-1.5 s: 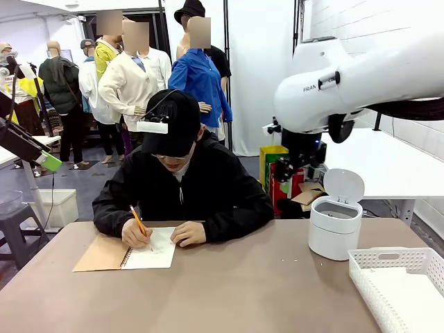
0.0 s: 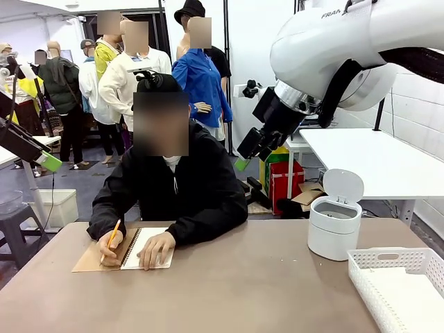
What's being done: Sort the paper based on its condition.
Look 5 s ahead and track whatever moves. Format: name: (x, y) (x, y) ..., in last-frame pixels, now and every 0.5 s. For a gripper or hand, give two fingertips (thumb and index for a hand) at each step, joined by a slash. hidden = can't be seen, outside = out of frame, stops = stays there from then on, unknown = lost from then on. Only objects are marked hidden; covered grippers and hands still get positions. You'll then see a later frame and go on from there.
white notebook sheet: (151, 248) (151, 247) (151, 247) (151, 246) (152, 243) (152, 240) (155, 237) (159, 234) (164, 231) (166, 229) (162, 226)
orange pencil: (110, 242) (112, 243) (114, 244) (115, 245) (111, 248) (112, 248) (112, 248) (112, 248) (113, 248) (120, 242) (132, 230)
hand on the left: (113, 246)/(114, 257) (116, 247)/(117, 256) (120, 248)/(120, 255) (121, 250)/(121, 255) (115, 255)/(115, 262) (115, 255)/(115, 262) (117, 255)/(116, 262) (118, 255)/(116, 262) (119, 255)/(117, 262) (130, 244)/(127, 256) (146, 225)/(141, 243)
hand on the right: (139, 255)/(142, 267) (142, 252)/(143, 261) (146, 249)/(144, 256) (152, 245)/(147, 251) (165, 240)/(158, 250) (163, 240)/(161, 245) (166, 238)/(165, 242) (174, 234)/(171, 240) (181, 231)/(176, 238) (183, 230)/(177, 237) (180, 225)/(174, 233)
robot's right gripper: (260, 161)/(238, 168) (260, 161)/(238, 168) (248, 151)/(224, 158) (244, 149)/(220, 155) stops

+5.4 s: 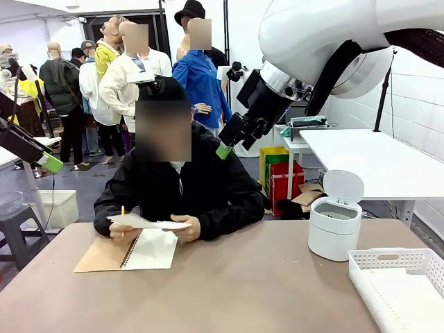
white notebook sheet: (148, 223) (218, 202) (223, 205) (223, 205) (226, 208) (229, 211) (231, 213) stops
orange pencil: (123, 224) (120, 225) (118, 227) (119, 227) (126, 230) (133, 233) (137, 235) stops
hand on the left: (133, 228)/(126, 230) (127, 228)/(119, 232) (127, 230)/(119, 234) (128, 231)/(120, 235) (134, 234)/(128, 239) (140, 236)/(136, 243) (143, 239)/(140, 246) stops
hand on the right: (171, 216)/(163, 230) (216, 211)/(207, 219) (223, 212)/(212, 220) (224, 212)/(212, 220) (225, 211)/(214, 221) (227, 211)/(215, 221) stops
robot's right gripper: (244, 148)/(220, 155) (244, 148)/(220, 155) (244, 148)/(220, 155) (244, 148)/(220, 155) (266, 161)/(240, 161) (278, 185)/(248, 174) (277, 185)/(247, 173) (284, 201)/(258, 179) (270, 208)/(249, 182) (266, 217)/(245, 191) (261, 222)/(240, 195)

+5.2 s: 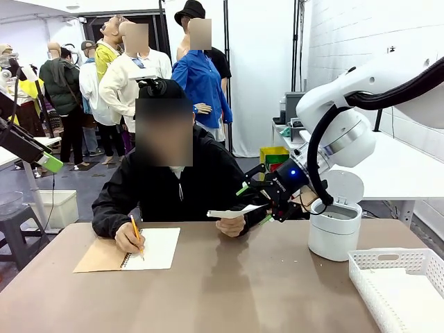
white notebook sheet: (234, 212) (234, 212) (236, 211) (236, 209) (234, 203) (233, 194) (238, 191) (265, 193) (319, 210) (369, 237) (411, 246)
hand on the right: (230, 211)/(218, 221) (230, 211)/(218, 221) (229, 211)/(218, 221) (228, 213)/(218, 222) (224, 215)/(214, 222) (211, 216)/(205, 223) (192, 226)/(188, 235) (178, 236)/(175, 247) stops
robot's right gripper: (258, 224)/(238, 197) (248, 225)/(233, 202) (241, 220)/(235, 212) (237, 214)/(237, 214) (234, 209)/(233, 209) (231, 194)/(231, 193) (231, 189)/(231, 189) (258, 188)/(257, 188) (317, 200)/(317, 200) (363, 237)/(362, 236) (405, 240)/(404, 240)

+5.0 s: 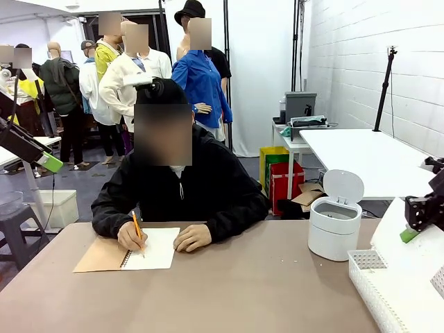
white notebook sheet: (411, 246) (407, 252) (404, 258) (407, 268) (410, 281) (412, 297) stops
orange pencil: (139, 234) (137, 234) (136, 233) (133, 232) (127, 232) (110, 234) (107, 240) (107, 242) (112, 242) (112, 243) (108, 246)
hand on the left: (146, 238)/(143, 246) (144, 237)/(140, 245) (143, 237)/(138, 244) (141, 236)/(137, 243) (134, 237)/(130, 244) (115, 240)/(113, 246) (110, 244)/(110, 252) (110, 246)/(112, 255) (115, 246)/(118, 256) (115, 247)/(118, 257) (112, 250)/(113, 260)
hand on the right: (178, 236)/(175, 247) (178, 236)/(175, 247) (178, 236)/(175, 247) (178, 236)/(175, 247) (176, 239)/(174, 249) (170, 247)/(171, 255) (154, 252)/(152, 267) (155, 255)/(152, 267) (156, 252)/(153, 265) (157, 251)/(153, 262) (162, 246)/(157, 254)
robot's right gripper: (405, 240)/(404, 240) (400, 240)/(400, 240) (394, 254)/(394, 254) (399, 266)/(398, 265) (424, 283)/(403, 276) outside/(430, 279) outside/(437, 264) (442, 234)/(413, 244) (439, 232)/(411, 242) (355, 187)/(335, 201) (300, 167)/(283, 180)

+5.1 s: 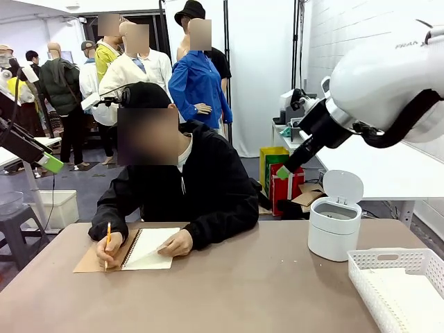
white notebook sheet: (151, 245) (151, 241) (152, 240) (153, 235) (154, 232) (159, 231) (153, 230) (163, 227) (193, 218) (226, 207) (230, 212)
orange pencil: (108, 247) (108, 248) (107, 248) (107, 247) (113, 245) (124, 242) (119, 235) (113, 233) (114, 233) stops
hand on the left: (111, 251)/(112, 260) (111, 252)/(113, 261) (110, 252)/(113, 261) (110, 251)/(113, 260) (118, 246)/(119, 256) (135, 234)/(134, 248) (130, 232)/(124, 242) (122, 234)/(114, 239) (122, 234)/(115, 239) (123, 234)/(116, 239) (125, 232)/(118, 237)
hand on the right: (163, 245)/(158, 252) (171, 239)/(162, 248) (163, 236)/(162, 244) (172, 233)/(162, 241) (175, 229)/(166, 237) (180, 231)/(171, 237) (176, 221)/(171, 234) (186, 219)/(178, 232) (207, 218)/(196, 227) (227, 210)/(214, 219) (227, 210)/(216, 221)
robot's right gripper: (297, 163)/(280, 176) (289, 151)/(273, 164) (292, 151)/(275, 164) (292, 151)/(275, 164) (292, 151)/(275, 164) (290, 149)/(274, 163) stops

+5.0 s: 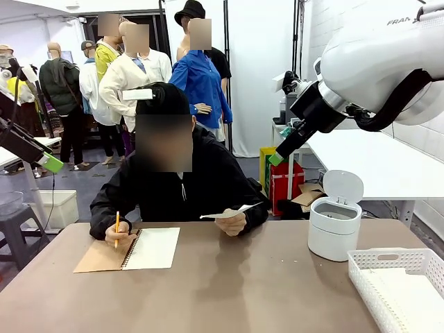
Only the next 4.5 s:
robot's right gripper: (289, 147)/(272, 161) (289, 151)/(272, 164) (289, 172)/(268, 169) (284, 189)/(260, 172) (284, 190)/(260, 173) (267, 203)/(249, 174) (259, 212)/(241, 181) (255, 219)/(238, 188) (252, 220)/(235, 190) (243, 215)/(235, 199)

